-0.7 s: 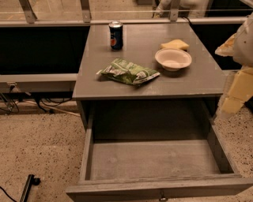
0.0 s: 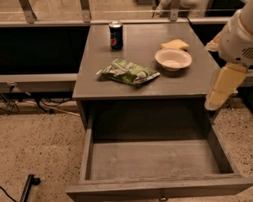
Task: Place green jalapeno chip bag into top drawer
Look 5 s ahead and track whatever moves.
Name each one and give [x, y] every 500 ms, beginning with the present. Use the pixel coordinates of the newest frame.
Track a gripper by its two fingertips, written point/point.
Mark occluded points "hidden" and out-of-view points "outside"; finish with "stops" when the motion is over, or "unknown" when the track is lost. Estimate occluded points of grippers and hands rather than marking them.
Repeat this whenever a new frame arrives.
green jalapeno chip bag: [128, 73] [128, 73] [128, 73] [127, 73] [126, 73] [121, 76] [125, 75] [138, 95] [152, 115] [161, 127] [161, 126]
robot gripper with yellow fingers: [209, 108]/[206, 48] [182, 101]/[181, 49] [155, 93]/[157, 49] [141, 91]/[143, 59] [127, 88]/[129, 69] [127, 80]/[128, 72] [132, 71]/[134, 64] [146, 91]/[148, 84] [160, 111]/[162, 104] [171, 123]/[172, 117] [170, 124]/[170, 118]

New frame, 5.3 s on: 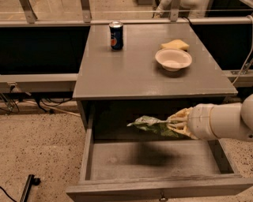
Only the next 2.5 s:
green jalapeno chip bag: [159, 127] [160, 136] [160, 146] [161, 153] stops
robot gripper with yellow fingers: [167, 126]/[168, 119] [168, 134]/[167, 120] [168, 141]/[166, 122] [169, 152]/[168, 115] [176, 165]/[175, 103] [181, 171]/[180, 97]

